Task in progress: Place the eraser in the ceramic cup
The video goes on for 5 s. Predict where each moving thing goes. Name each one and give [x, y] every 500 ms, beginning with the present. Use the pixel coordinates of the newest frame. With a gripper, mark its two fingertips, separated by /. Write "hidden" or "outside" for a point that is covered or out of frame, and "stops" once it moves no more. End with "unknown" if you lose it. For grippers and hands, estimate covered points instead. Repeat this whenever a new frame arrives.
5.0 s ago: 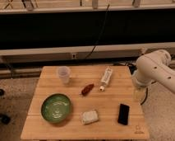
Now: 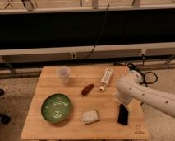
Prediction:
robot's right gripper: [128, 112]/[113, 98] [129, 112]/[112, 100] [129, 112]/[112, 102] [130, 111]/[112, 103] [131, 111]/[112, 104] stops

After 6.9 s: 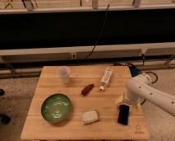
black eraser: [124, 114] [124, 114] [124, 114] [124, 115] [123, 114] [122, 113] [121, 112] [119, 110] [117, 107] [115, 105] [113, 102]
robot's right gripper: [135, 111]/[116, 106] [134, 112]/[115, 108] [130, 112]/[117, 109] [124, 110]/[122, 110] [125, 110]/[124, 110] [124, 108]/[122, 108] [123, 106]/[118, 105] [128, 105]/[110, 104] [124, 101]/[109, 100] [114, 96]/[111, 96] [116, 97]/[107, 98]

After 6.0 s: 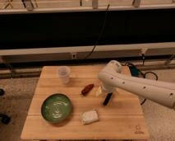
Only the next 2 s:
robot's right gripper: [116, 95]/[98, 98] [116, 94]/[99, 96] [115, 96]/[99, 97] [111, 98]/[105, 98] [110, 96]/[109, 96]

